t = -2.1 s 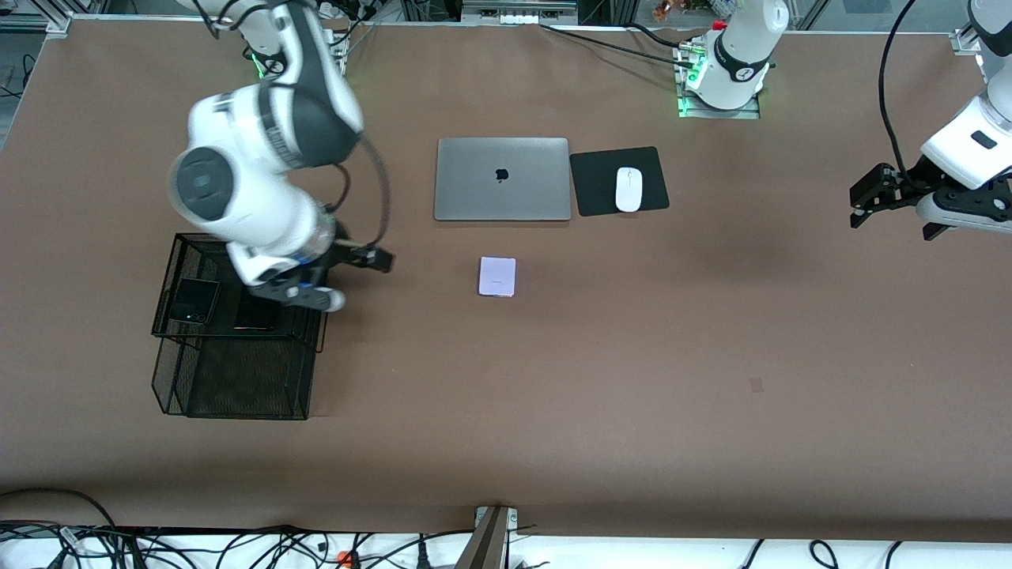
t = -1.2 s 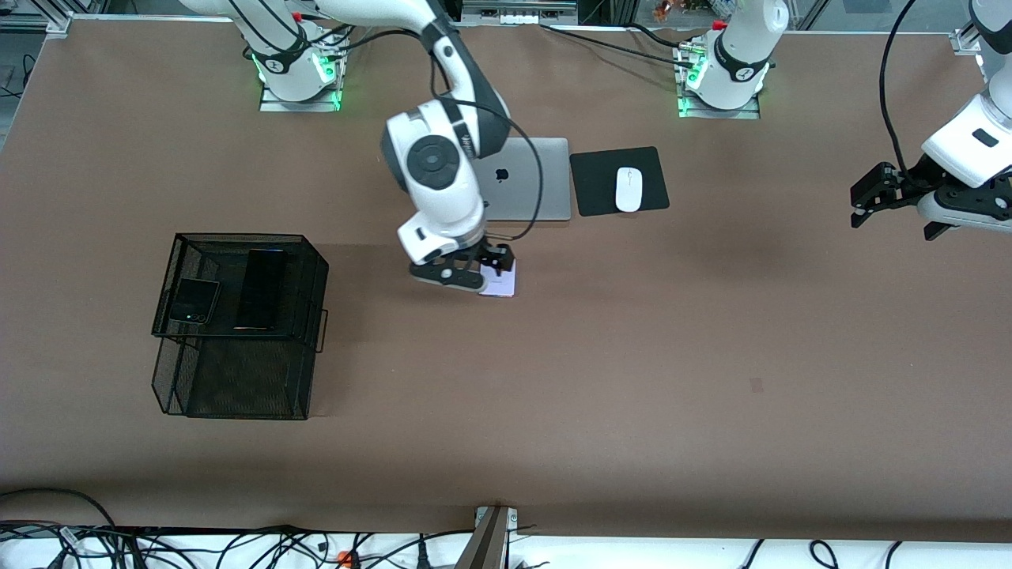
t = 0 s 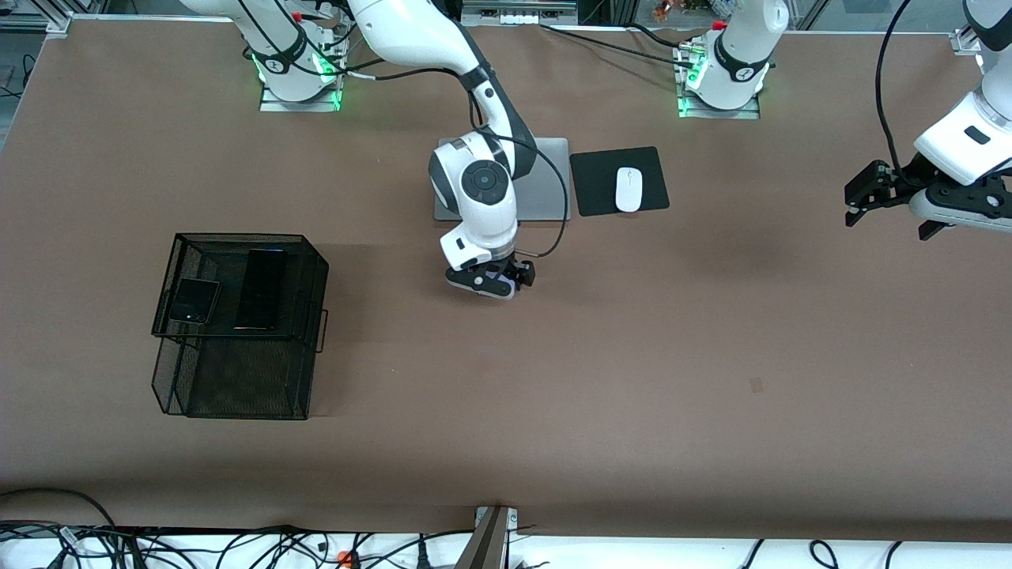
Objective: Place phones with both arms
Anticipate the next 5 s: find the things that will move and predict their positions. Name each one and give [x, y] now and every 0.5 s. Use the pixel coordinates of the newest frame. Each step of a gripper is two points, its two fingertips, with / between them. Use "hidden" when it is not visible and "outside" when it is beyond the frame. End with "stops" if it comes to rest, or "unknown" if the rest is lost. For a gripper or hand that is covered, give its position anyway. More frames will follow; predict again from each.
lilac folded phone: [496, 277] hidden hidden hidden hidden hidden hidden hidden [479, 284] [443, 296] [363, 316]
robot's left gripper: [850, 222]/[917, 234] [849, 221]/[916, 234] [837, 219]/[904, 233] [834, 217]/[900, 231] stops
robot's right gripper: [478, 276]/[516, 288] [479, 280]/[518, 291] [478, 281]/[517, 291] [475, 281]/[514, 289] [474, 281]/[513, 289] [476, 282]/[515, 290] [479, 284]/[514, 291] [479, 286]/[514, 291] [458, 291]/[494, 294] [423, 302]/[463, 302] [336, 328]/[379, 326]

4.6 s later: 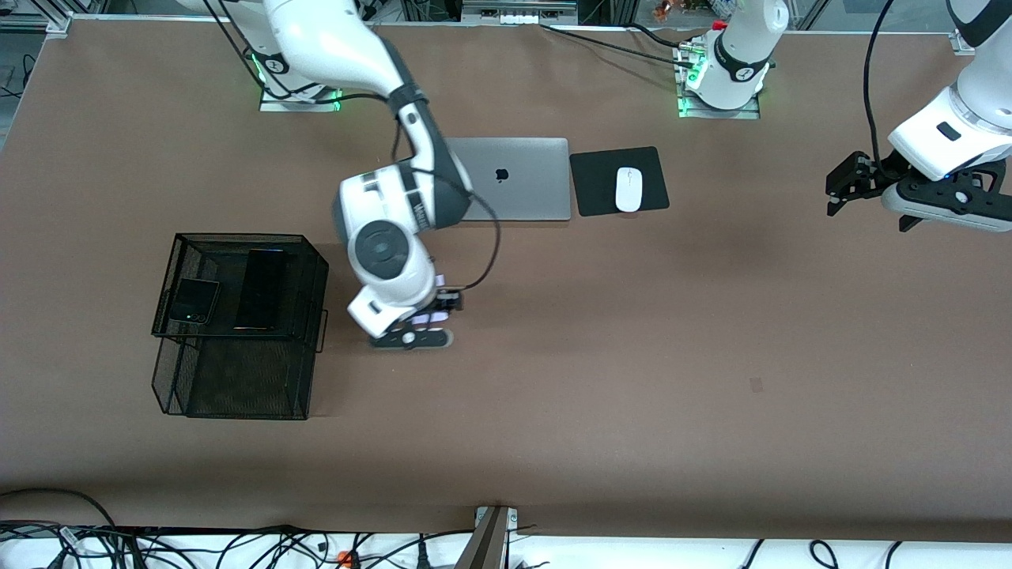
lilac folded phone: [428, 300] [335, 322] [233, 343] [197, 360] [216, 377] [236, 383] stops
robot's right gripper: [405, 310]/[446, 310] [307, 335]/[352, 333] [195, 354]/[241, 350] [173, 371]/[218, 369] [193, 389]/[236, 387] [216, 394]/[256, 395] [218, 393]/[257, 396] [213, 392]/[255, 397] [214, 388]/[256, 393] [197, 376]/[240, 380] [176, 354]/[222, 355]

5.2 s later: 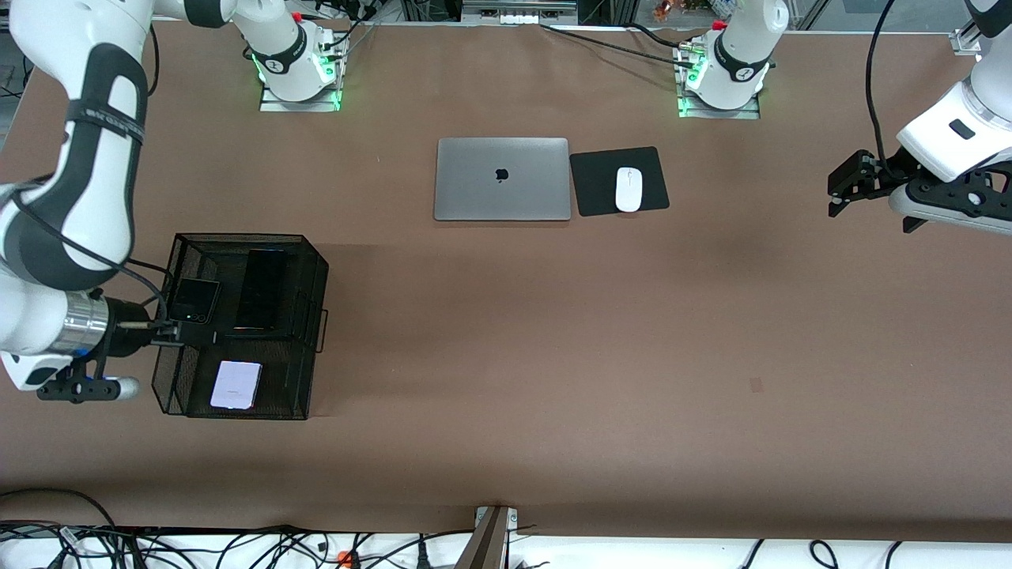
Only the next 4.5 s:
robot's right gripper: [173, 339]/[219, 339] [138, 300]/[187, 297] [114, 240]/[171, 241] [74, 177]/[131, 181] [85, 168]/[141, 172] [91, 183]/[146, 188] [77, 198]/[137, 203] [72, 209]/[132, 213] stops

